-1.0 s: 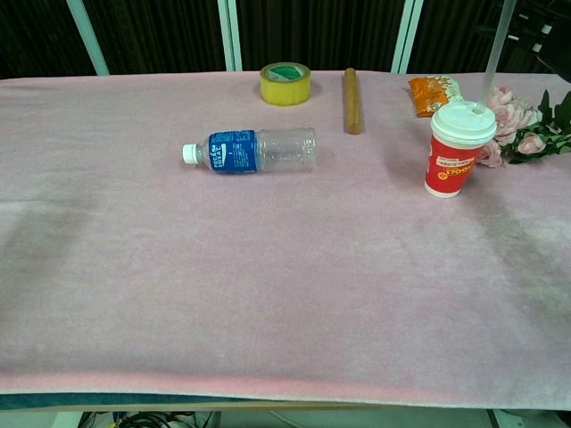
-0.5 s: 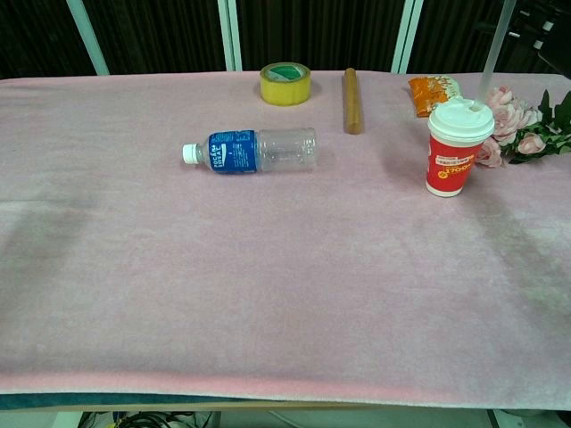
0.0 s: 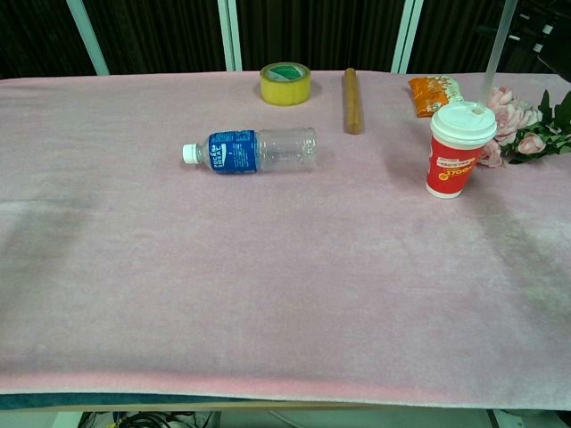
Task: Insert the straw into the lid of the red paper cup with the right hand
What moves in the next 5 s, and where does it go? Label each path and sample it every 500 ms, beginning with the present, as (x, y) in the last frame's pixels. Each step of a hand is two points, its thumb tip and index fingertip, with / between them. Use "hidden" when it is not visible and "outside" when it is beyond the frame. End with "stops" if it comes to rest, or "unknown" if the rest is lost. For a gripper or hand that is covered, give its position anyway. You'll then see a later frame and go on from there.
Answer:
translucent plastic straw: (500, 40) (501, 41) (504, 47) (507, 56) (510, 69) (504, 84) (495, 101) (486, 118) (483, 127) stops
right black robot hand: (517, 0)/(505, 0) (518, 0)/(506, 0) (517, 4)/(506, 2) (516, 17)/(504, 13) (516, 36)/(504, 30) (512, 53)/(498, 45) (503, 71)/(490, 63) (497, 88)/(484, 78) (493, 99)/(481, 88) (492, 98)/(481, 83) outside

